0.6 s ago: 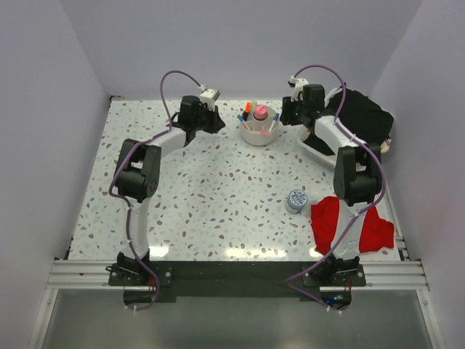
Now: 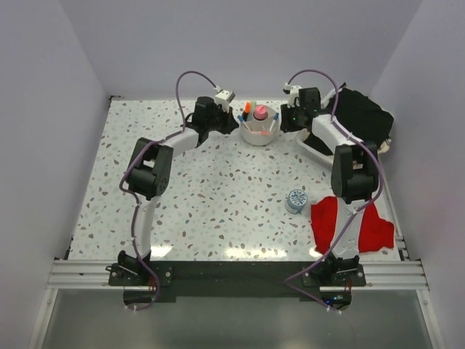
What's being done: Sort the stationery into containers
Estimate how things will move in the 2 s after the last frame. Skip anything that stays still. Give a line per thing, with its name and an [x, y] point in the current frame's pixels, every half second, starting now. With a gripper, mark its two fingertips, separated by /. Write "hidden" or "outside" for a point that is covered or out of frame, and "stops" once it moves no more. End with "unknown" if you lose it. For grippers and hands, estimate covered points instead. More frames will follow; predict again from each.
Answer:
white round pen organizer: [259, 127] [251, 121] [246, 110] stops
robot's left gripper: [238, 124]/[238, 124] [233, 118]/[233, 118] [230, 109]/[230, 109] [216, 116]/[218, 116] [176, 110]/[199, 118]
robot's right gripper: [281, 128]/[286, 127] [268, 130]/[273, 129] [252, 126]/[256, 125] [256, 131]/[265, 128] [271, 128]/[292, 119]

